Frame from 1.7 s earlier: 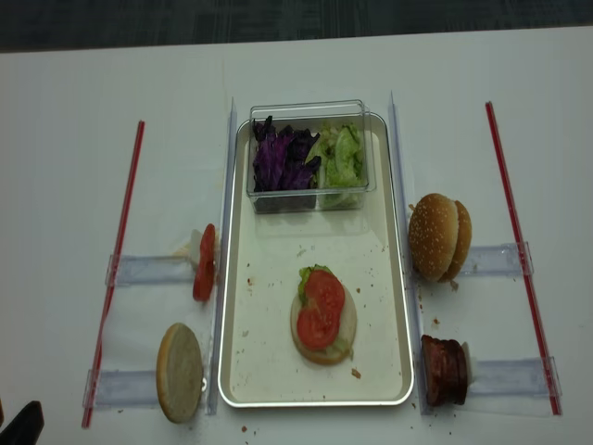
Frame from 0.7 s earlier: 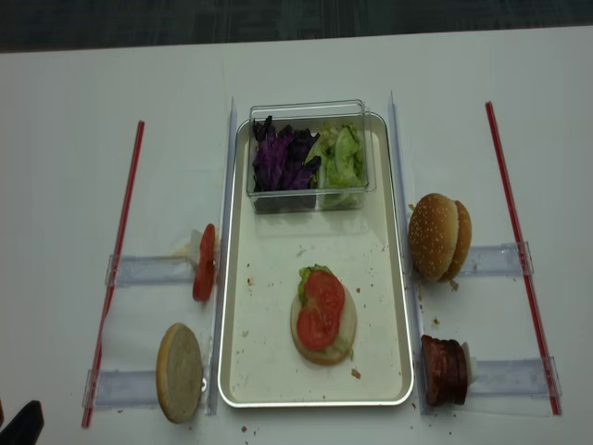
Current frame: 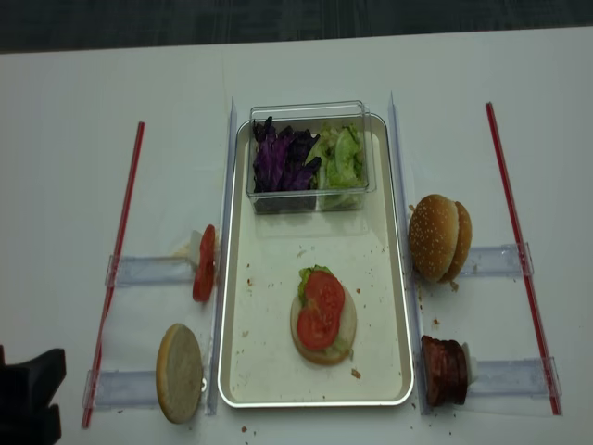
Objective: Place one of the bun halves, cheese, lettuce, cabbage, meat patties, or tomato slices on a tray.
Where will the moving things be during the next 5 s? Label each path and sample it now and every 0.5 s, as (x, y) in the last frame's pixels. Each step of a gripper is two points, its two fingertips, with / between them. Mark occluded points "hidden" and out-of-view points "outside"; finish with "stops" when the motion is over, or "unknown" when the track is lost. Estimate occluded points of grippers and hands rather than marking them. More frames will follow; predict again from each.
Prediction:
black robot gripper: (1, 347)/(61, 350) (26, 279)/(90, 277) (53, 214)/(117, 208) (86, 162)/(135, 161) (107, 125)/(153, 124) (120, 124)/(164, 123) (122, 127)/(165, 127) (144, 130)/(188, 131) (186, 129)/(229, 131) (231, 129)/(271, 132) (256, 141)/(293, 143)

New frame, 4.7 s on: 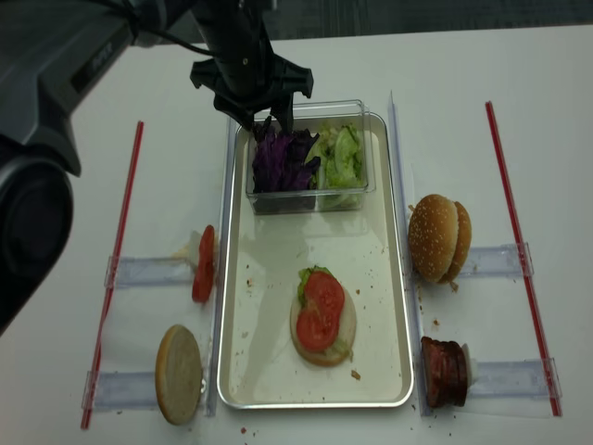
purple cabbage piece: (274, 157) (274, 157) (274, 158) (275, 159) (276, 154) (283, 139) (295, 124) (306, 109) (311, 143) (322, 197) (322, 254)
black robot gripper: (250, 131)/(288, 133) (261, 149)/(296, 150) (267, 160)/(298, 160) (271, 161)/(290, 161) (277, 153)/(283, 153) (284, 136)/(289, 136) (294, 124)/(300, 124) (304, 113)/(310, 112) (311, 147)/(317, 146) (325, 197)/(331, 196) (326, 250)/(331, 252)

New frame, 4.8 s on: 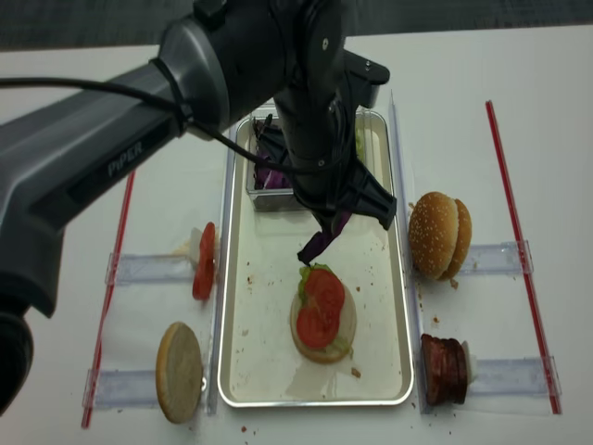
purple cabbage piece: (325, 235) (316, 293) (315, 302) (316, 303) (315, 306) (315, 306) (314, 308) (320, 317) (323, 321) stops
black robot gripper: (329, 233)/(335, 234) (319, 288)/(324, 290) (319, 298)/(325, 300) (320, 299)/(326, 301) (320, 302)/(325, 304) (320, 302)/(325, 304) (316, 301)/(326, 305) (305, 293)/(332, 306) (303, 270)/(340, 288) (309, 240)/(348, 261) (304, 206)/(346, 228)

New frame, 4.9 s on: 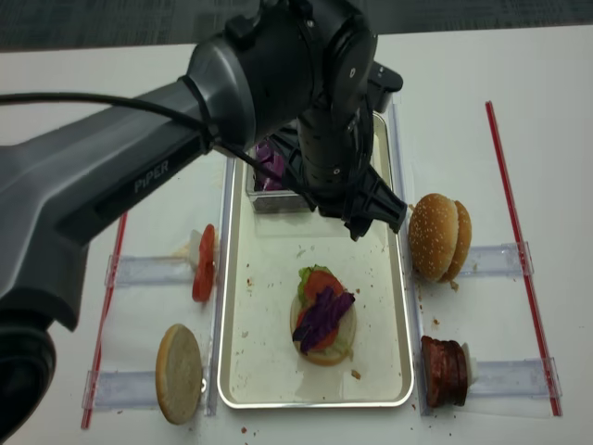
black robot gripper: (313, 217)/(355, 240) (274, 173)/(317, 191) (235, 129)/(279, 142) (195, 85)/(241, 93) (153, 81)/(199, 84) (110, 78)/(158, 76) (68, 81)/(118, 76) (24, 160)/(86, 156) (3, 283)/(55, 259) (0, 349)/(39, 331) (0, 388)/(32, 381)

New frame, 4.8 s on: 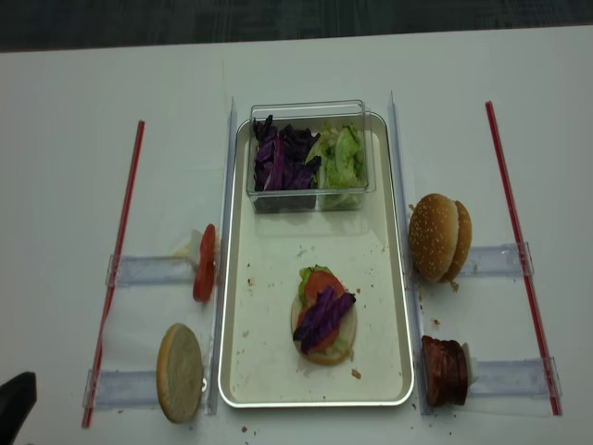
black robot gripper: (0, 380)/(31, 374) (0, 404)/(33, 396) (0, 418)/(35, 411) (0, 407)/(39, 402) (0, 403)/(44, 400) stops

